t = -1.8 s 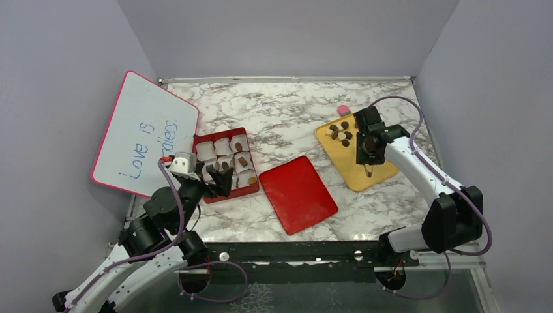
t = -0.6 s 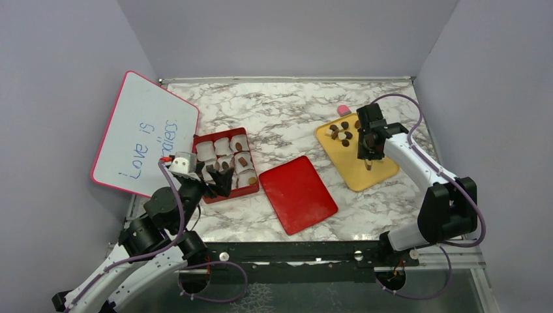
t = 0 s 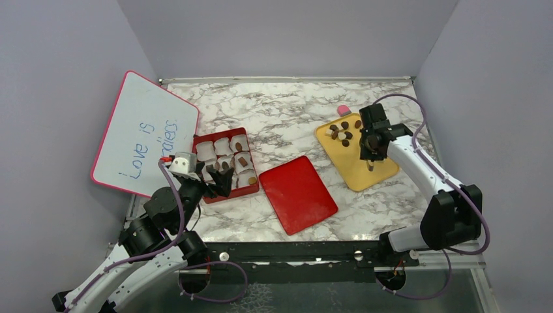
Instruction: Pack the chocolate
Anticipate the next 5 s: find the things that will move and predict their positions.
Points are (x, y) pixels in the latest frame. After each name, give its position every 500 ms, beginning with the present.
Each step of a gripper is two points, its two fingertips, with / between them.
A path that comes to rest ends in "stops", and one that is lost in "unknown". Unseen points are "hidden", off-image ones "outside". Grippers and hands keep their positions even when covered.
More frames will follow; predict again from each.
black-tipped metal tongs: (368, 150) (357, 149) (315, 145) (263, 147) (247, 151) (237, 154) (236, 153) (235, 153) (235, 153) (239, 153) (260, 150)
cream chocolate piece: hidden (351, 137) (303, 131) (247, 135) (234, 140) (225, 144) stops
robot's left gripper: (205, 162)/(232, 167) (204, 162)/(231, 167) (201, 162)/(228, 167) (194, 162)/(221, 167) stops
robot's right gripper: (366, 158)/(372, 158) (355, 154)/(360, 155) (315, 150)/(320, 149) (263, 153)/(267, 151) (240, 159)/(245, 156) (239, 161)/(244, 159) (237, 160)/(242, 157) (235, 159)/(240, 156) (237, 161)/(243, 158) (237, 160)/(245, 156) (247, 154)/(255, 150)

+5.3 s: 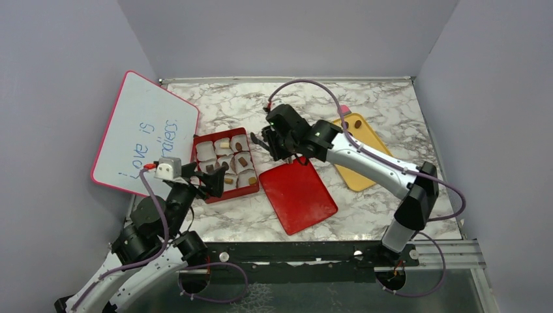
black-tipped metal tongs: (273, 149) (321, 145) (365, 144) (380, 154) (379, 156) (378, 159) (375, 160) (370, 158) (365, 153) (358, 149) (357, 148)
cream chocolate piece: hidden hidden (381, 157) hidden hidden hidden hidden hidden (354, 147) (350, 138) (349, 137)
robot's left gripper: (197, 162)/(224, 166) (211, 162)/(238, 168) (215, 162)/(242, 170) (215, 163)/(241, 171) (213, 163)/(240, 171) (212, 163)/(239, 171) (212, 162)/(238, 171) (208, 162)/(235, 169) stops
robot's right gripper: (273, 152)/(280, 148) (331, 143)/(340, 142) (364, 147)/(373, 149) (376, 161)/(384, 163) (376, 164)/(384, 166) (373, 167)/(381, 169) (373, 167)/(378, 168) (368, 164)/(373, 165) (363, 156)/(368, 156) (358, 154)/(366, 155) (356, 156)/(363, 156)

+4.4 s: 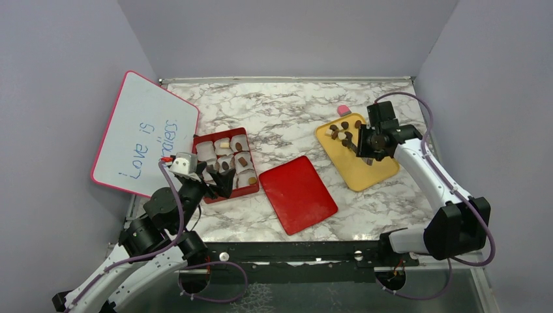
black-tipped metal tongs: (358, 149) (357, 148) (356, 147) (326, 141) (296, 135) (237, 146) (217, 149) (218, 151) (220, 153) (229, 154) (269, 151)
cream chocolate piece: (350, 138) (349, 137) (348, 136) (316, 129) (283, 122) (220, 135) (201, 141) (204, 144) (207, 148) (207, 149) hidden
robot's left gripper: (207, 162)/(234, 168) (206, 162)/(233, 167) (205, 162)/(233, 167) (203, 160)/(231, 165) (189, 153)/(217, 158) (181, 155)/(205, 162) (175, 158)/(199, 165) (176, 158)/(200, 165) (177, 156)/(202, 163) (193, 152)/(221, 158) (217, 155)/(245, 160)
robot's right gripper: (359, 154)/(367, 155) (356, 156)/(364, 156) (356, 157)/(361, 157) (341, 148)/(346, 148) (299, 141)/(303, 140) (234, 154)/(238, 152) (221, 159)/(225, 156) (223, 159)/(228, 155) (223, 159)/(229, 155) (231, 159)/(237, 155) (272, 158)/(279, 155)

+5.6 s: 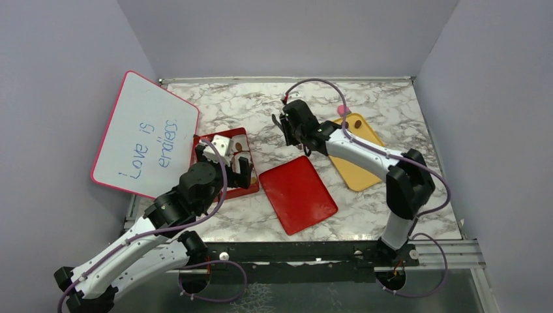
black-tipped metal tongs: (289, 131) (293, 119) stops
robot's left gripper: (224, 155)/(252, 163) (225, 155)/(253, 165) (225, 157)/(252, 165) (227, 157)/(254, 166) (219, 155)/(248, 163) (208, 155)/(237, 160) (200, 155)/(230, 158) (198, 155)/(228, 158) (197, 155)/(227, 157) (196, 154)/(226, 157) (234, 160)/(248, 177)
robot's right gripper: (288, 135)/(294, 133) (292, 125)/(298, 123) (289, 127)/(297, 125) (287, 129)/(300, 124) (294, 139)/(302, 138) (280, 188)/(286, 186) (275, 208)/(280, 206) (273, 213)/(277, 211) (274, 214)/(277, 212) (279, 211)/(279, 211) (285, 203)/(285, 203)

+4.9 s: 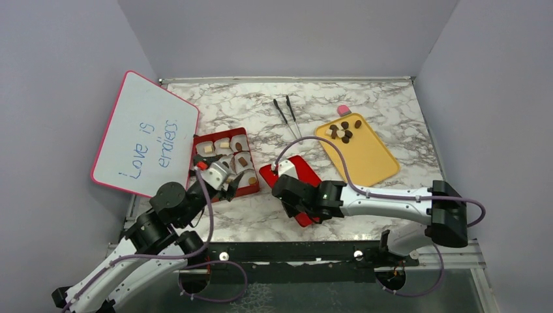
red square lid: (298, 190) (296, 189) (295, 190) (295, 192) (299, 189) (309, 175) (298, 141) (272, 114) (279, 111) (278, 104) (278, 103)
robot's left gripper: (224, 155)/(244, 172) (267, 180)/(265, 198) (276, 181)/(272, 192) (277, 183)/(275, 190) (279, 185)/(278, 187) (287, 180)/(287, 182) (287, 149)/(288, 151) (260, 112)/(262, 112) (256, 114)/(257, 114) (252, 109)/(253, 109) (250, 106)/(250, 105)
robot's right gripper: (285, 204)/(285, 204) (288, 199)/(288, 199) (288, 202)/(288, 202) (288, 200)/(288, 200) (291, 194)/(292, 194) (294, 167)/(316, 156) (299, 163)/(320, 150) (272, 176)/(290, 163) (295, 146)/(305, 144) (305, 145)/(307, 149) (304, 144)/(305, 150)

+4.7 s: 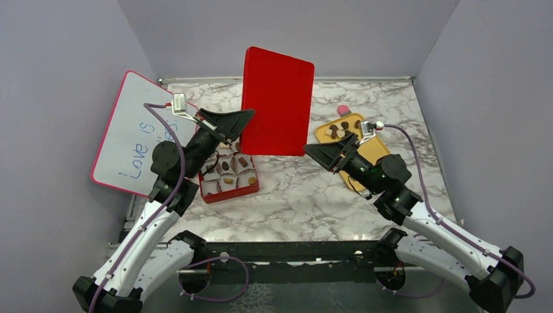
red square lid: (277, 103) (278, 103) (278, 104) (282, 112) (275, 123) (257, 136) (238, 146) (217, 150) (220, 154) (222, 157) (224, 159)
robot's left gripper: (251, 108)/(252, 108) (250, 105)/(250, 105) (248, 110)/(248, 110) (245, 116)/(245, 116) (203, 125)/(216, 117) (195, 121)/(223, 114) (201, 112)/(230, 107) (188, 131)/(211, 116) (191, 145)/(209, 127) (184, 152)/(200, 133) (185, 158)/(203, 140)
robot's right gripper: (306, 145)/(307, 149) (304, 144)/(305, 150) (307, 149)/(303, 149) (306, 150)/(306, 150) (304, 155)/(304, 155) (286, 162)/(286, 163) (256, 166)/(257, 167) (237, 167)/(237, 167) (237, 169)/(237, 170) (240, 171)/(241, 172) (242, 173)/(243, 173)

